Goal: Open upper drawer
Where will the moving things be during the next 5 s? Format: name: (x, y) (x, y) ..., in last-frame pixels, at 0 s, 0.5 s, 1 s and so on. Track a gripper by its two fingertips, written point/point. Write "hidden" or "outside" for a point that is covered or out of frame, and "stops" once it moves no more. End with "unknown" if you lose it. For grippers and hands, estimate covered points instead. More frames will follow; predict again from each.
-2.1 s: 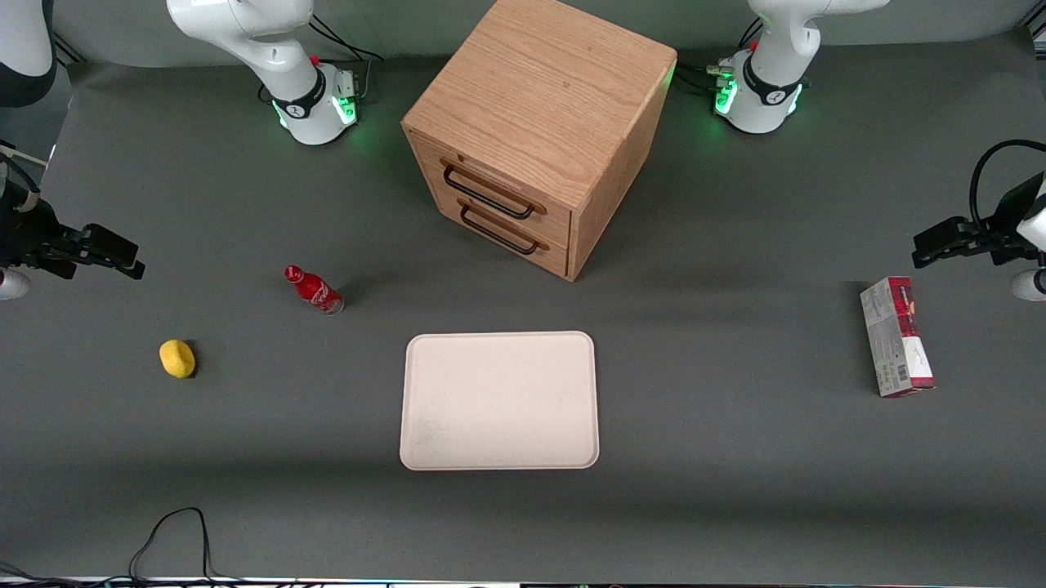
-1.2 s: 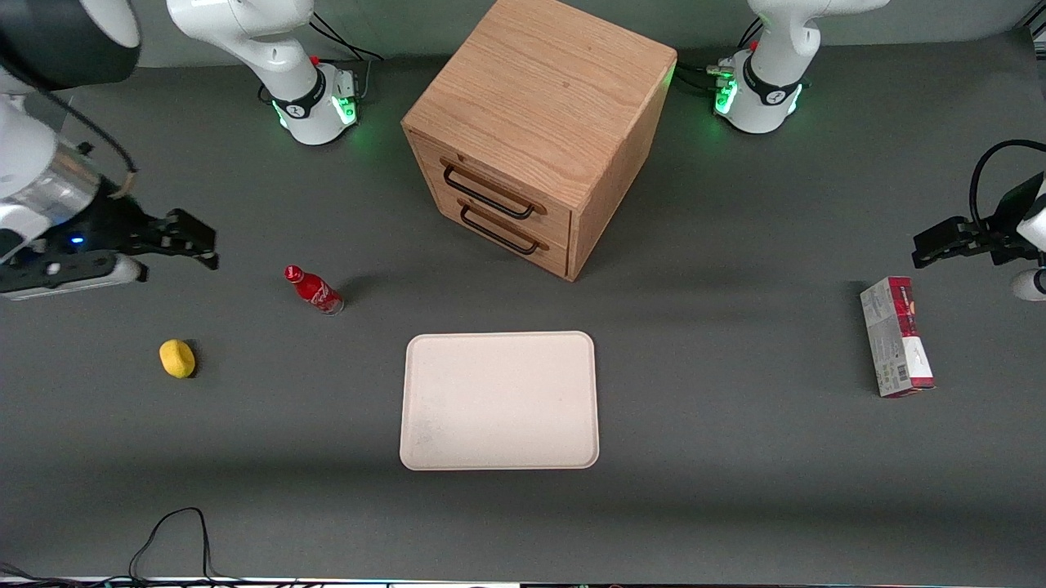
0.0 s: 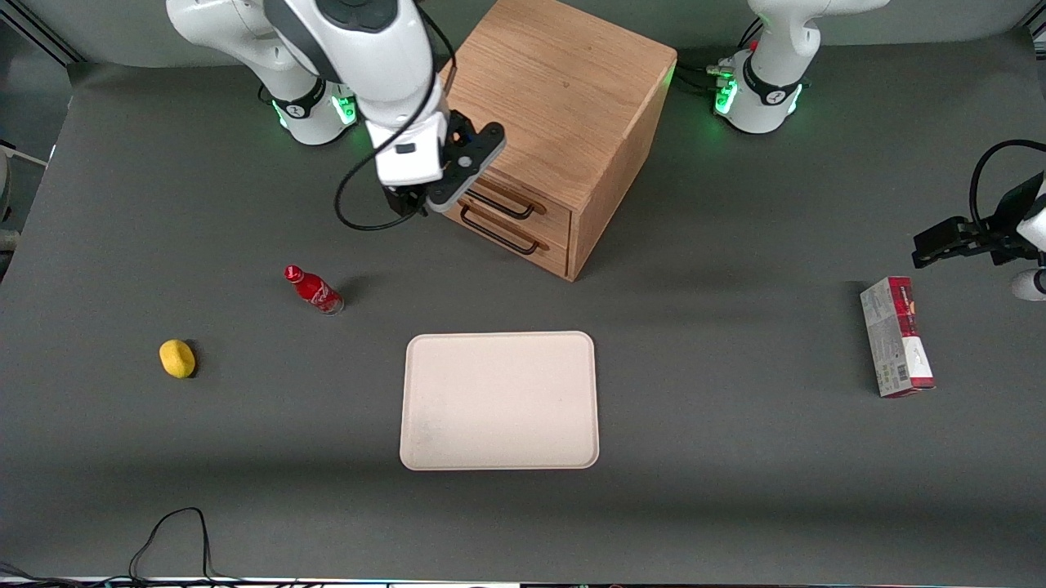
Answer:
wooden upper drawer with black handle: (529, 140) (529, 140) (529, 140) (529, 140) (529, 140) (529, 140) (529, 140) (529, 140) (525, 147) (512, 167) (499, 185)
gripper: (424, 211)/(463, 168) (444, 220)/(475, 174) (453, 214)/(480, 165) (457, 220)/(483, 173) (462, 230)/(487, 185) (462, 234)/(487, 190) (460, 242)/(485, 199) (460, 245)/(484, 202) (453, 256)/(479, 213) (447, 280)/(474, 237) (433, 298)/(461, 256)

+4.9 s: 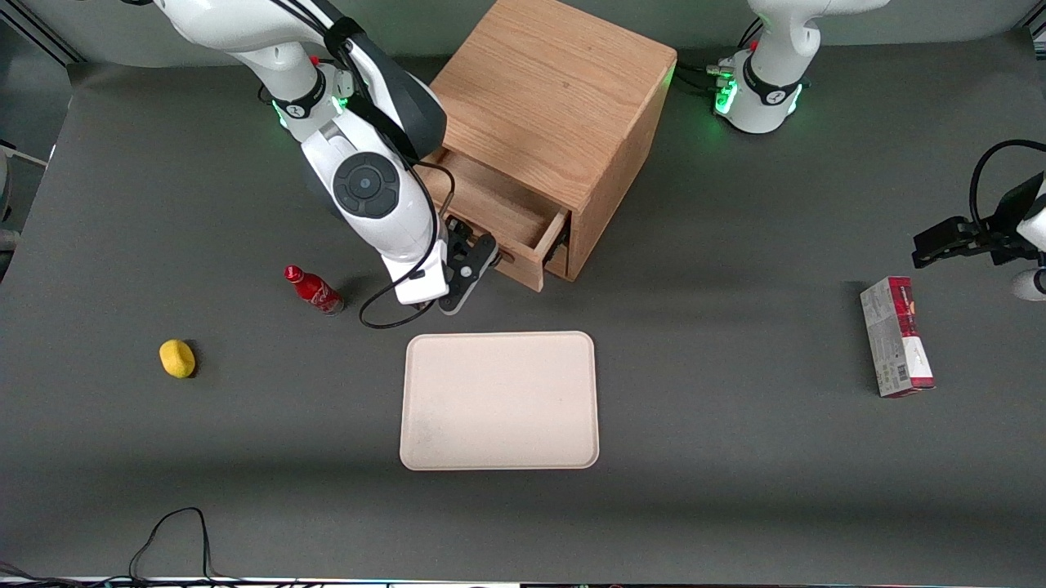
wooden upper drawer with black handle: (500, 183) (491, 196) (482, 208) (475, 218) (467, 229) (460, 239) stops
gripper: (434, 297)/(463, 254) (422, 310)/(450, 266) (409, 325)/(439, 281) (399, 336)/(430, 292) (385, 350)/(417, 307) (375, 359)/(409, 317) (358, 356)/(395, 312) (305, 324)/(357, 285) (193, 283)/(263, 269) (99, 275)/(167, 276) (93, 266)/(157, 267)

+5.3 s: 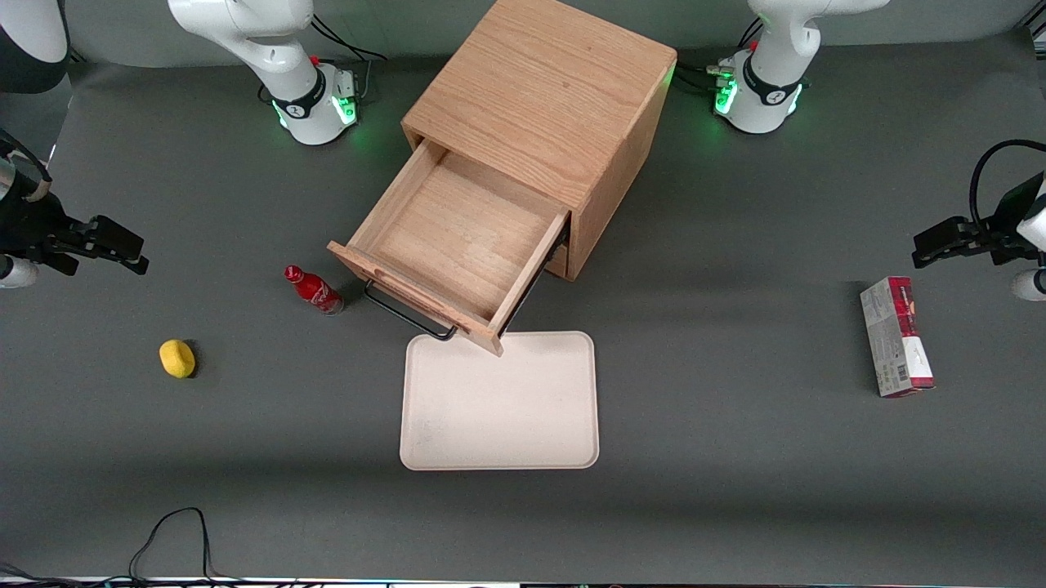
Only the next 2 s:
gripper: (79, 270)/(144, 269) (77, 270)/(142, 268) (75, 269)/(140, 267) (81, 259)/(145, 257) (86, 250)/(149, 248)

